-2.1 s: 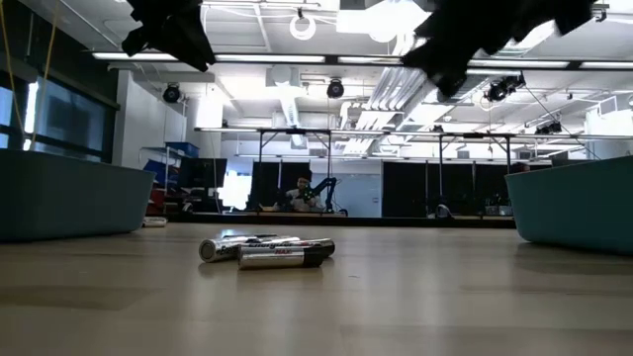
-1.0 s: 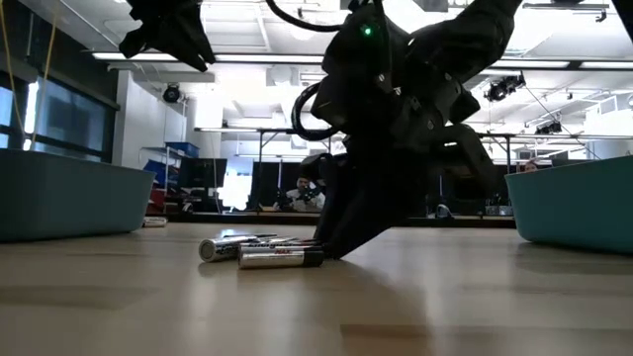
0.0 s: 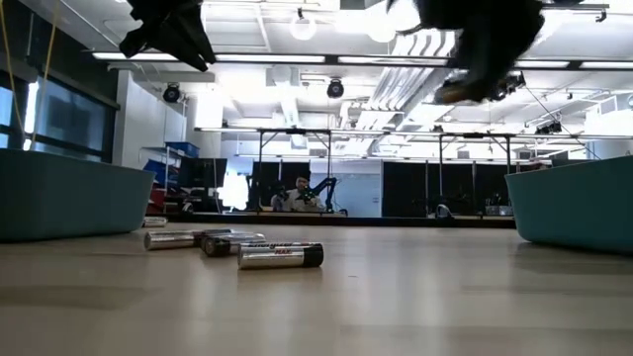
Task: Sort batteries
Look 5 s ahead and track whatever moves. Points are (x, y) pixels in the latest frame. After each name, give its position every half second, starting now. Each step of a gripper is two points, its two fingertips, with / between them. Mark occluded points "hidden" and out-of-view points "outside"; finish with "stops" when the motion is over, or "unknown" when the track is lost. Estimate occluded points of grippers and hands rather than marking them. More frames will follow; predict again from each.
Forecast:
black and copper battery: (216, 235) (201, 234) (194, 233) (192, 233) (192, 233) (192, 233) (192, 233) (197, 236) (336, 67) hidden hidden
black and copper battery: (196, 236) (184, 235) (177, 233) stops
silver Energizer battery: (233, 244) (220, 242) stops
silver Energizer battery: (174, 240) (157, 237) (149, 235) stops
robot's left gripper: (208, 69)/(215, 63) (216, 64)/(222, 58) (218, 65)/(224, 60) (218, 65)/(224, 60) (224, 77)/(227, 75) (216, 148)/(227, 136) (193, 235)/(220, 227) (198, 252)/(217, 250) (340, 68)/(343, 65) outside outside
robot's right gripper: (486, 95)/(484, 97) outside outside outside (523, 95)/(535, 105) (464, 41)/(470, 54) (469, 41)/(472, 53) (473, 45)/(475, 56) (468, 14)/(465, 30) outside outside

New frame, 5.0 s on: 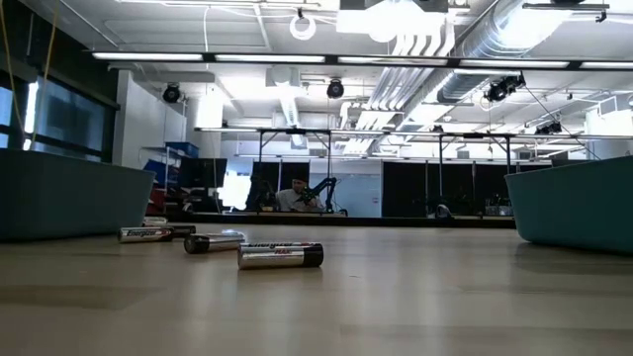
black and copper battery: (175, 231) (175, 231) (175, 231) (175, 231) (175, 231) (175, 231) (175, 231) (175, 231) (175, 231) (176, 231) (280, 150)
robot's left gripper: outside outside outside outside outside outside (350, 16)/outside (233, 123)/(251, 112) (184, 202)/(205, 204) (182, 231)/(191, 236) (252, 195)/(255, 195)
robot's right gripper: outside outside outside outside outside outside outside (511, 69)/(520, 84) (482, 38)/(489, 55) (482, 38)/(489, 55) (487, 27)/(489, 46)

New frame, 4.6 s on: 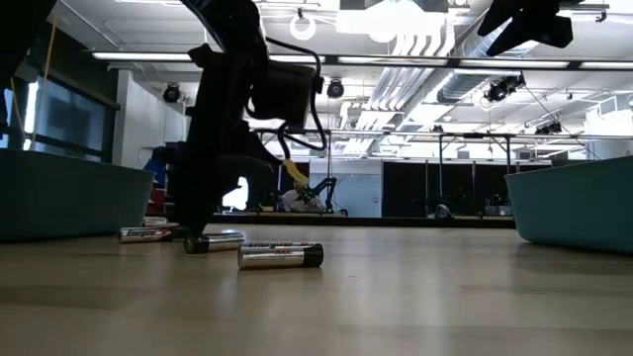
black and copper battery: (177, 231) (318, 120) hidden hidden hidden (450, 45) (461, 42) (463, 40) (456, 38) (411, 49) (400, 35)
robot's left gripper: (185, 233)/(190, 236) (314, 135)/(317, 133) outside outside outside (370, 12)/outside (419, 28)/(428, 17) (416, 38)/(419, 36) (413, 41)/(415, 39) (393, 64)/(398, 59) outside
robot's right gripper: (482, 38)/(489, 55) (487, 5)/(483, 26) outside outside outside (464, 22)/(464, 27) (455, 36)/(455, 42) (450, 30)/(450, 36) (444, 29)/(444, 39) (428, 50)/(425, 82) outside/(443, 29)

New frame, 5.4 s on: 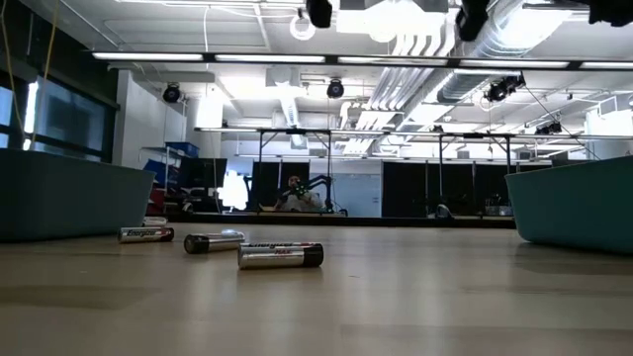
robot's left gripper: outside outside outside (400, 36)/outside (402, 34)/outside (401, 36)/outside (389, 41)/(403, 17) (252, 102)/(265, 88) (199, 210)/(225, 190) (194, 242)/(206, 244) (208, 239)/(210, 239)
robot's right gripper: outside outside outside (514, 64)/(515, 68) outside outside outside (562, 105)/(571, 116) (477, 24)/(482, 41) (478, 26)/(482, 43) (492, 19)/(484, 37)

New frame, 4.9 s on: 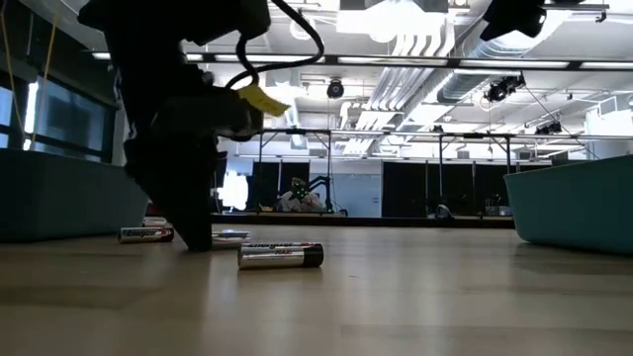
robot's left gripper: (196, 253)/(198, 253) (359, 50)/(362, 46) outside outside (376, 31)/outside outside outside outside outside outside outside
robot's right gripper: (486, 23)/(484, 40) outside/(440, 23) outside outside outside outside outside stops

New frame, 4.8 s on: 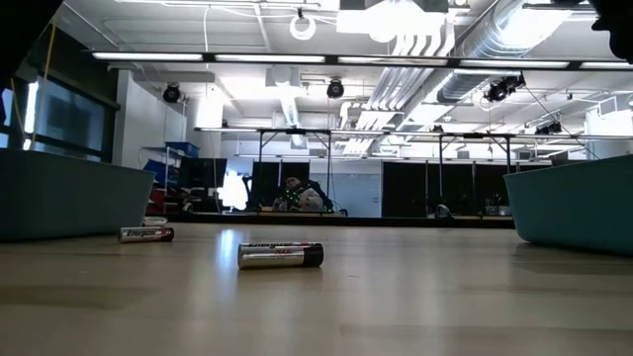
silver Energizer battery: hidden hidden hidden (166, 65) (65, 110) hidden hidden hidden hidden hidden hidden
robot's left gripper: outside outside outside (204, 34)/(207, 32) (78, 130)/(82, 130) (69, 199)/(74, 199) (50, 195)/(67, 199) (197, 84)/(206, 75) (256, 152)/(270, 141) (172, 230)/(204, 233) (154, 191)/(183, 193)

